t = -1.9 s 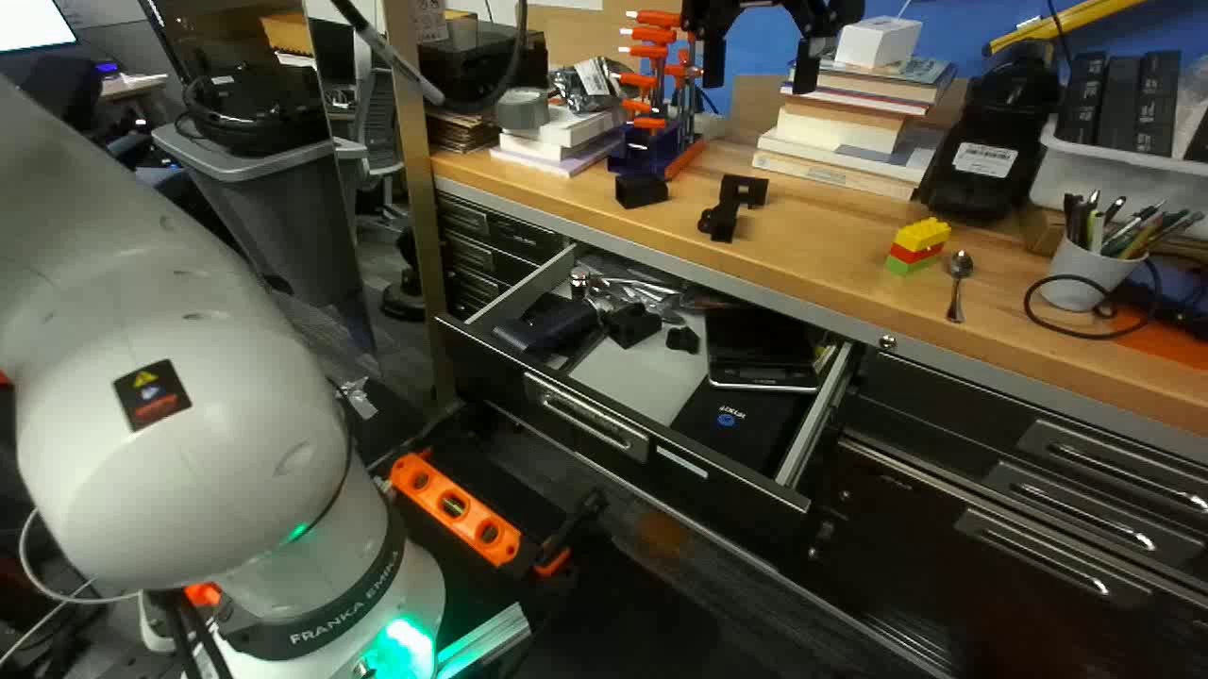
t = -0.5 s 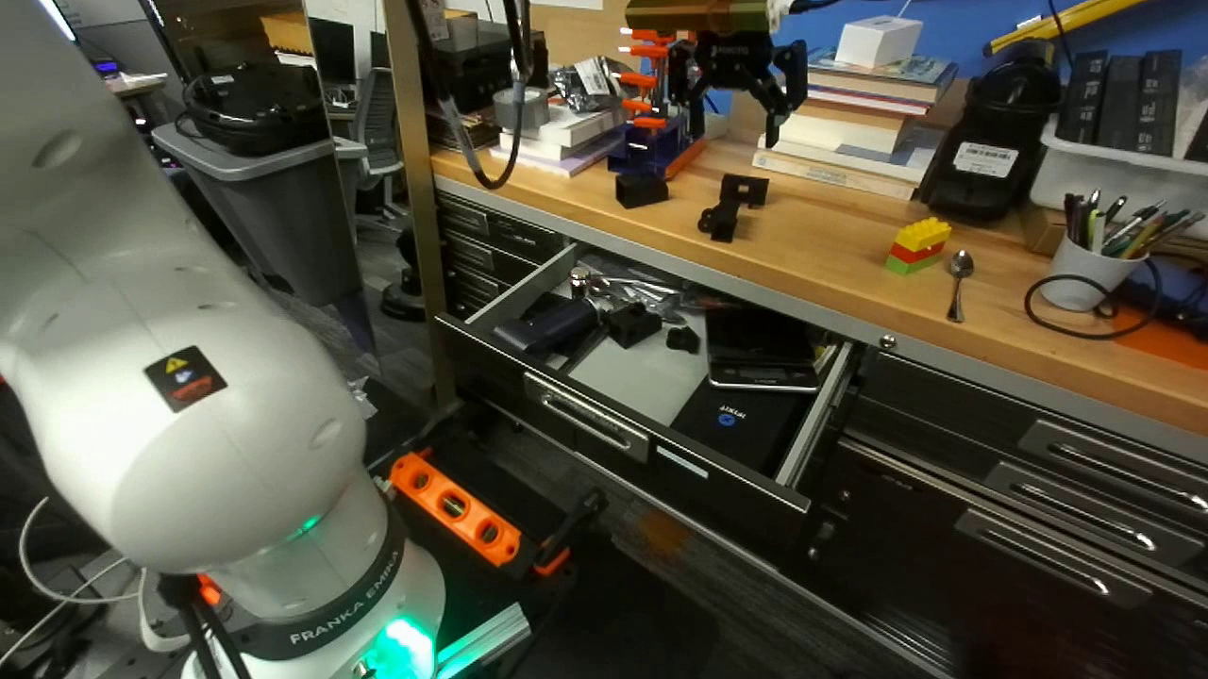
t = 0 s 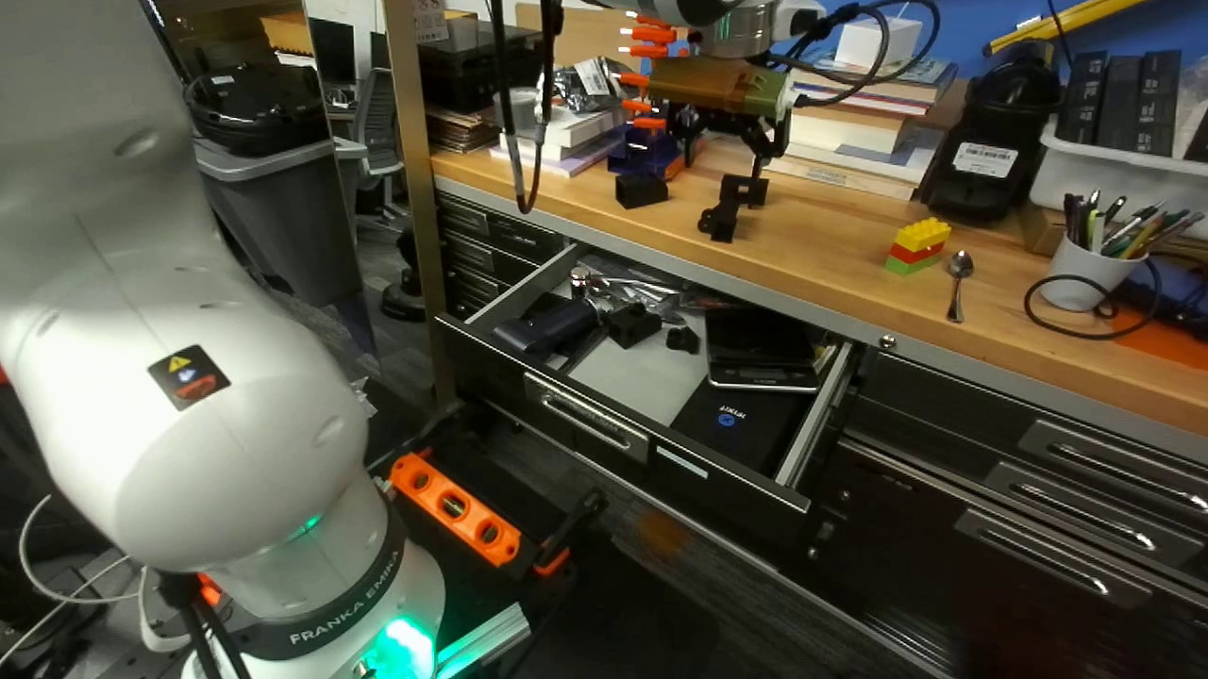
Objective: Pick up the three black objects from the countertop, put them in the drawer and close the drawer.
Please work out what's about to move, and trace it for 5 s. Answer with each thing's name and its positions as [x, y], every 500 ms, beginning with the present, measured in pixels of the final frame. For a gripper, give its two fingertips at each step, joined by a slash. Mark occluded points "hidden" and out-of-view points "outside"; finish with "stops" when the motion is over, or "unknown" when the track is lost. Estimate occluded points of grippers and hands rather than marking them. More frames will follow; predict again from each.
black plastic bracket: [717, 223] [717, 223] [717, 223] [717, 223] [717, 223] [717, 223] [718, 223] [726, 223] [733, 231] [699, 270] [659, 321]
gripper: [755, 178]/[693, 166] [747, 199]/[690, 185] [766, 219]/[712, 202] [772, 223]/[719, 205] [748, 226]/[697, 206] [745, 240]/[694, 218] [753, 239]/[702, 220] [754, 239]/[718, 227] [743, 239]/[732, 235] [718, 269]/[707, 263] [654, 337]/[645, 330]

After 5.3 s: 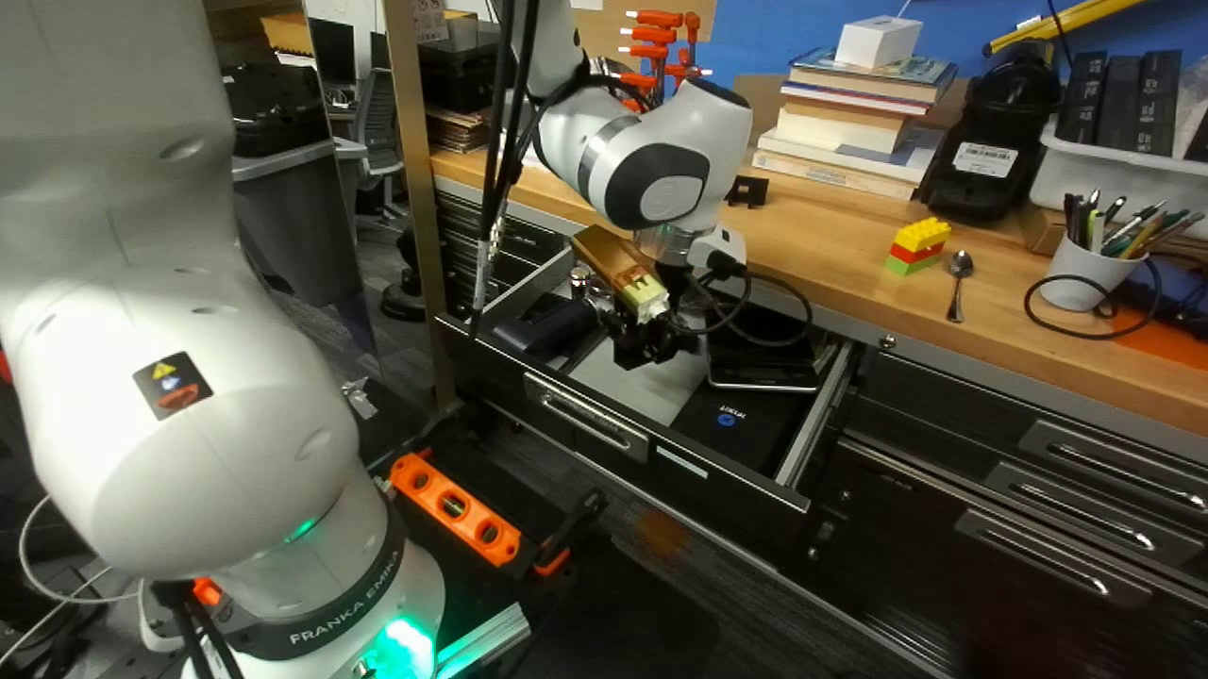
black plastic block: hidden hidden hidden hidden hidden [640, 191] [640, 191] [640, 191] [640, 191] [643, 195] [663, 209]
gripper: [637, 359]/[628, 351] [641, 374]/[633, 364] [640, 378]/[624, 356] [693, 359]/[653, 325] [726, 248]/[679, 221] [695, 180]/[653, 155] [658, 188]/[621, 165] [661, 191]/[624, 169] [659, 199]/[626, 178] [654, 205]/[636, 193] [680, 222]/[662, 210]

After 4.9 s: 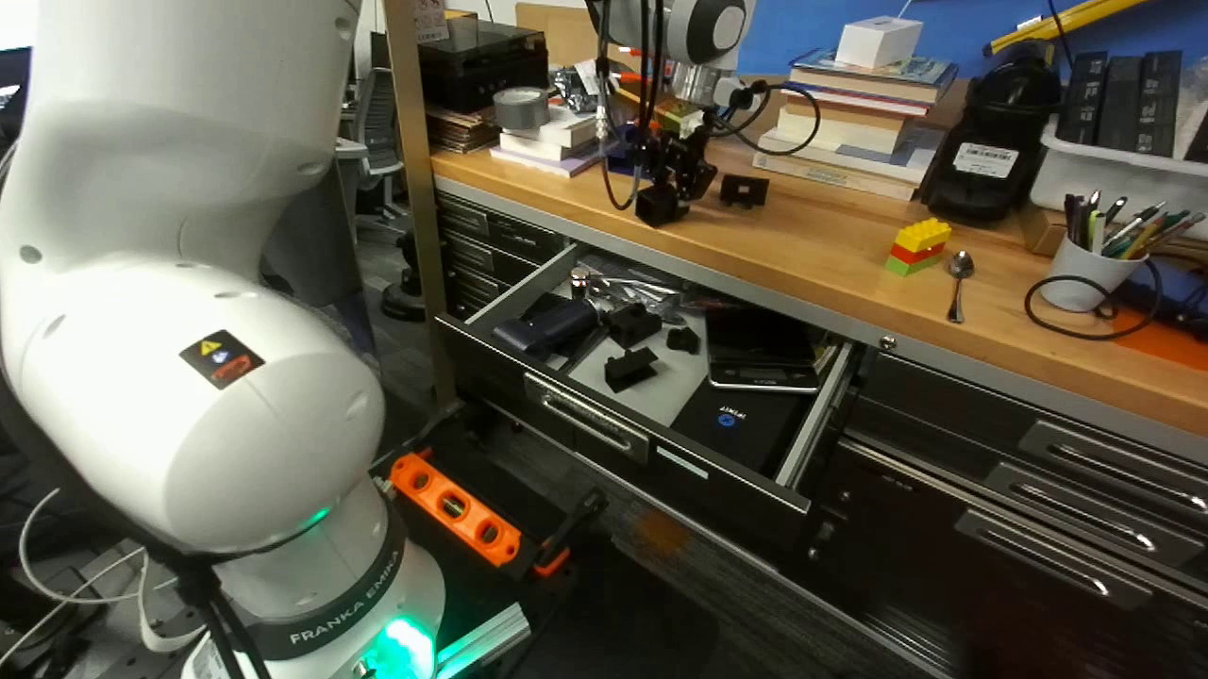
black plastic block: [659, 206] [669, 245] [664, 302] [661, 356] [662, 371] [653, 378] stops
gripper: [676, 219]/[657, 207] [697, 252]/[676, 239] [679, 321]/[660, 304] [688, 373]/[670, 352] [673, 381]/[656, 358] [674, 389]/[647, 354] [720, 361]/[677, 327] [755, 255]/[705, 229] [768, 204]/[713, 184] [775, 195]/[719, 184] [797, 190]/[742, 184]

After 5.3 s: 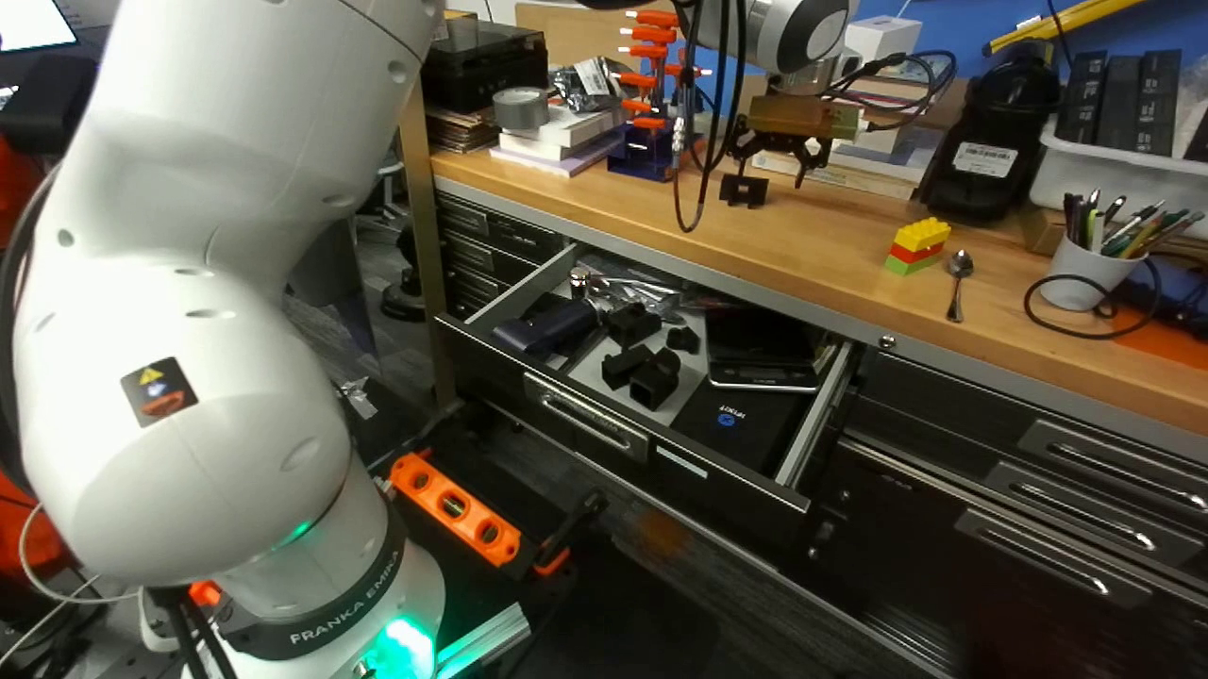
black plastic mount: [744, 191] [743, 191] [742, 191] [736, 191] [733, 191] [731, 189] [727, 185] [725, 183] [720, 180] [716, 177] [711, 174]
gripper: [796, 186]/[743, 179] [781, 183]/[731, 176] [777, 186]/[728, 177] [770, 190]/[721, 178] [766, 189]/[718, 176] [764, 188]/[715, 175] [760, 190]/[711, 177] [750, 193]/[702, 179] [746, 193]/[698, 180] [739, 183]/[702, 173] [724, 171]/[703, 166]

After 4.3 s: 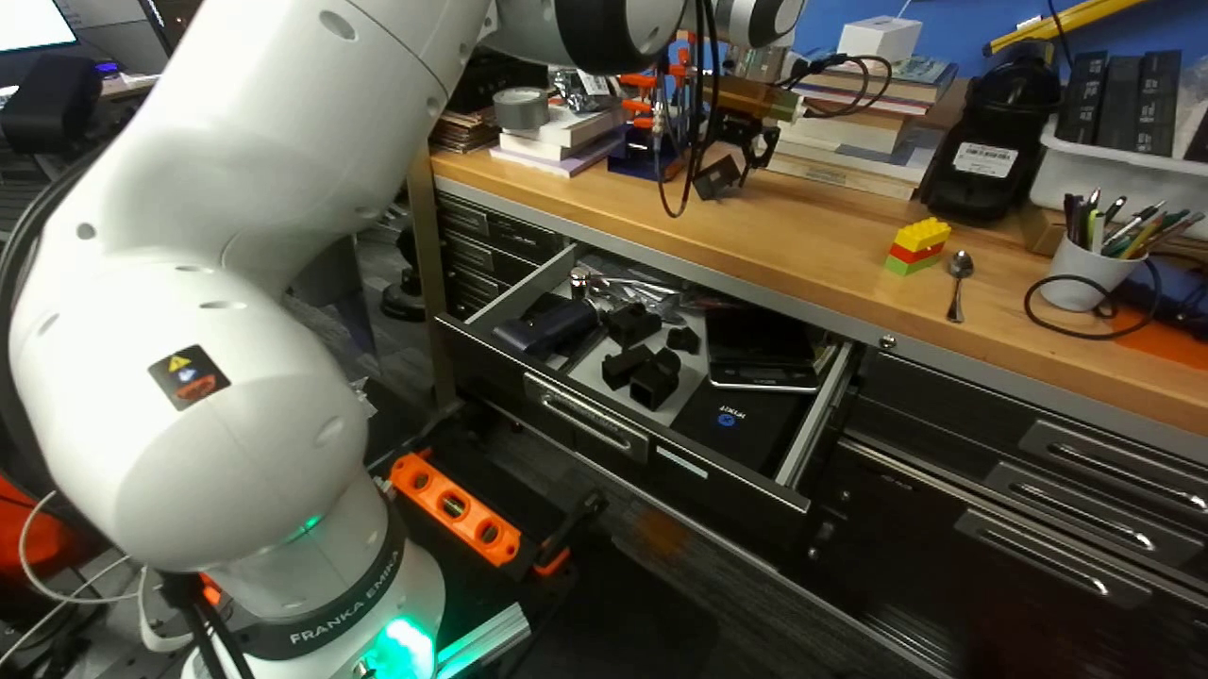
black plastic mount: [717, 177] [713, 175] [709, 174] [720, 174] [736, 182] [691, 221] [630, 267] [586, 295] [576, 317] [572, 339] [573, 352]
gripper: [741, 186]/[700, 175] [729, 170]/[702, 163] [722, 171]/[701, 166] [732, 175]/[711, 171] [763, 175]/[740, 169] [706, 227]/[684, 217] [643, 279]/[624, 264] [602, 301]/[584, 284] [587, 329]/[570, 311] [578, 347]/[561, 331] [592, 358]/[560, 328]

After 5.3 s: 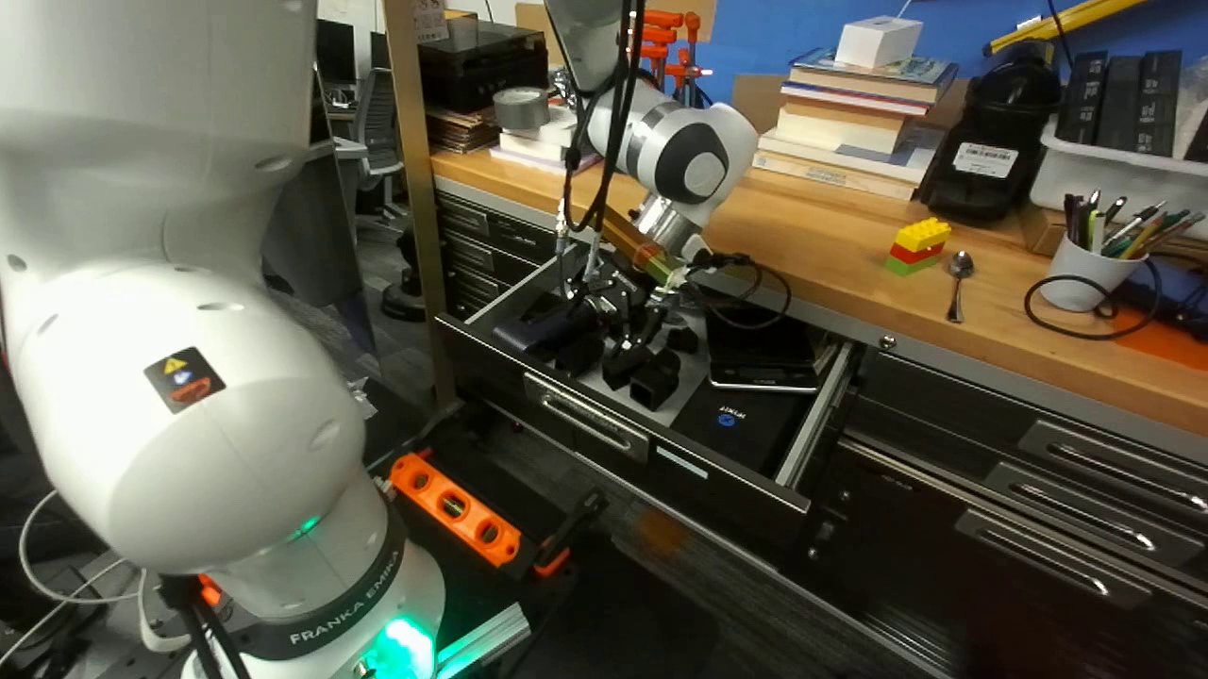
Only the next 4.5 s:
gripper: [610, 358]/[568, 321] [643, 349]/[604, 315] [615, 379]/[597, 340] [600, 405]/[607, 362] [631, 407]/[654, 364] [635, 422]/[666, 384] [624, 399]/[656, 365] [610, 408]/[647, 374] [605, 434]/[641, 398] [644, 443]/[673, 402]

